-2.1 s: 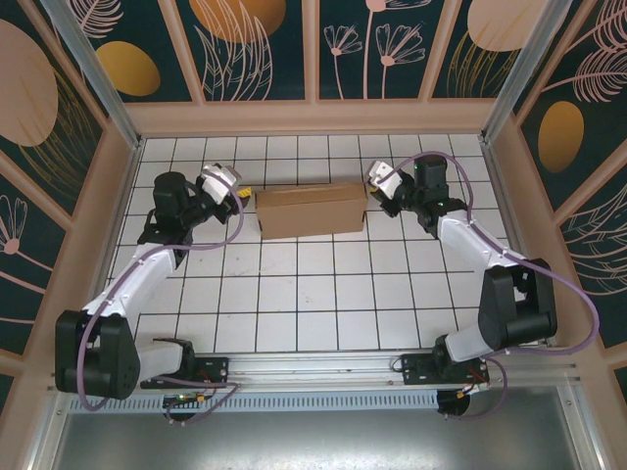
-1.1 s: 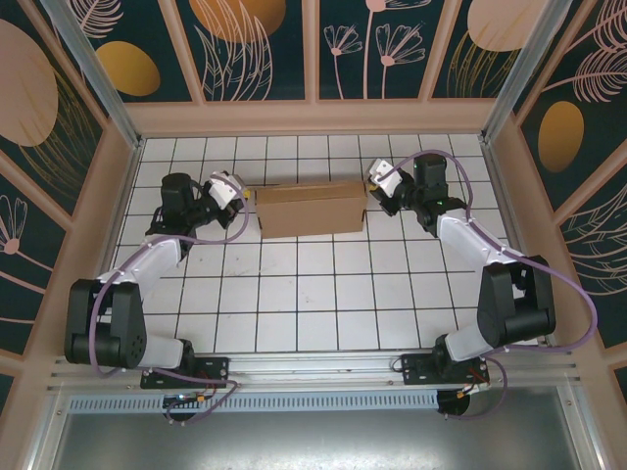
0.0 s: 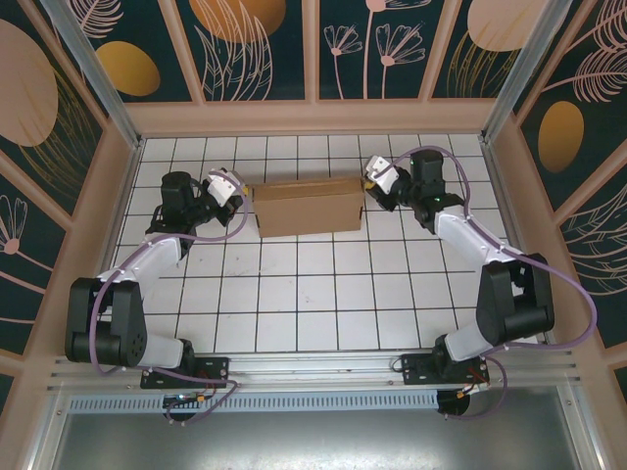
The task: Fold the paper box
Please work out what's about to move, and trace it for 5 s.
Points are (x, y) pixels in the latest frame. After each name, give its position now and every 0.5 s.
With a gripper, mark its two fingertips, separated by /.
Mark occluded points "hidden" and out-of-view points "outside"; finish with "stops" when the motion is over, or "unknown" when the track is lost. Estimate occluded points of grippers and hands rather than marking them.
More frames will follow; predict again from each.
robot's left gripper: (245, 189)/(245, 189) (247, 189)/(247, 189) (248, 179)/(248, 179) (248, 173)/(248, 173) (249, 183)/(249, 183) (249, 184)/(249, 184) (250, 184)/(250, 184) (251, 184)/(251, 184) (251, 192)/(251, 192) stops

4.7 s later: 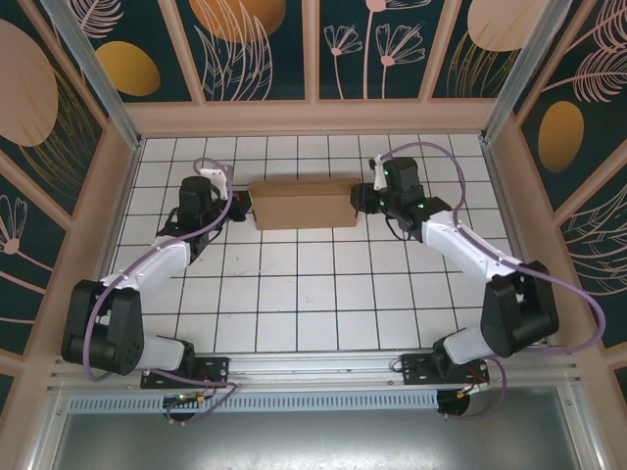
robot's left gripper: (249, 195)/(249, 195) (249, 195)/(250, 195) (244, 200)/(255, 199) (244, 191)/(256, 189) (249, 193)/(258, 189) (248, 200)/(254, 196) (239, 195)/(249, 188) (239, 182)/(248, 175) (252, 191)/(254, 189) (254, 202)/(255, 201) (247, 254)/(256, 248)
robot's right gripper: (354, 193)/(367, 193) (358, 177)/(371, 179) (358, 185)/(368, 188) (358, 184)/(369, 187) (358, 185)/(369, 188) (357, 190)/(366, 192) (358, 189)/(367, 192) (357, 188)/(367, 191) (359, 188)/(362, 189) (363, 201)/(367, 202) (365, 251)/(376, 253)

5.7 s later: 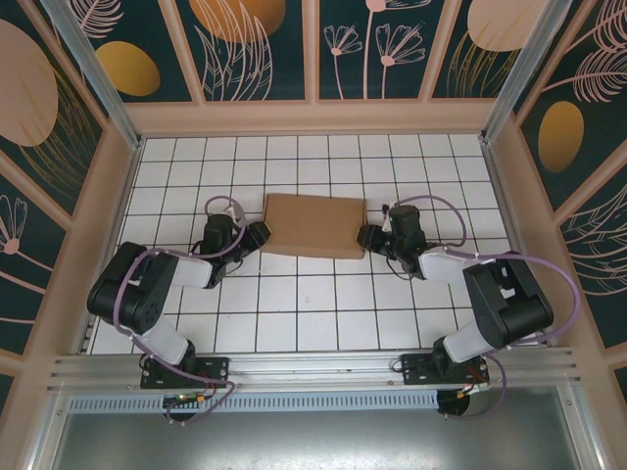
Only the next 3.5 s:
brown cardboard box: (315, 226) (315, 221) (315, 216) stops
robot's left gripper: (261, 234)/(268, 229) (263, 224)/(272, 218) (248, 206)/(273, 195) (178, 214)/(213, 205) (159, 222)/(194, 213) (170, 215)/(205, 211) stops
robot's right gripper: (360, 234)/(368, 237) (361, 215)/(369, 218) (361, 203)/(389, 211) (395, 210)/(431, 210) (431, 220)/(465, 227) (424, 207)/(457, 211) stops

